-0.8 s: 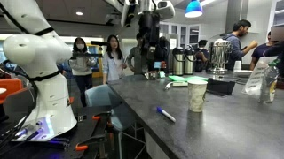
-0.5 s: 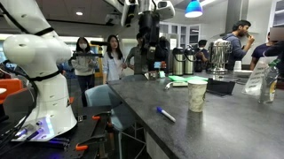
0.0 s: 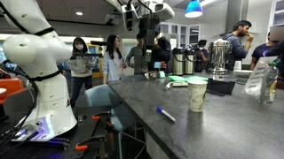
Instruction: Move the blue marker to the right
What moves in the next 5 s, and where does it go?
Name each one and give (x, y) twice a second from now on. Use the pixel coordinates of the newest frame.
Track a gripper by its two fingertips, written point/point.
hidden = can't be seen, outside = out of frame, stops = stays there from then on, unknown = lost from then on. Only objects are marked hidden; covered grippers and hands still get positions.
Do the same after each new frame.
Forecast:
blue marker: (166, 114) (166, 114) (166, 114) (166, 114) (166, 114) (166, 115) (165, 115) (165, 116) (173, 120) (180, 124) (190, 127)
gripper: (148, 62)/(145, 65) (157, 77)/(159, 75) (167, 96)/(175, 91) (167, 101)/(180, 96) (164, 106)/(177, 101) (162, 112)/(174, 107) (163, 116)/(168, 114) (164, 116)/(167, 115) (175, 117)/(177, 115) (183, 122)/(183, 120) (197, 127)/(195, 124)

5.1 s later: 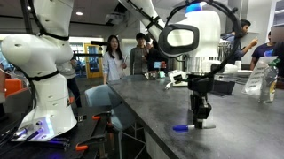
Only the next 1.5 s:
blue marker: (193, 127) (196, 134) stops
gripper: (199, 128)/(197, 125) (201, 135)/(199, 132) (208, 128)/(200, 119) (195, 87)/(187, 83)

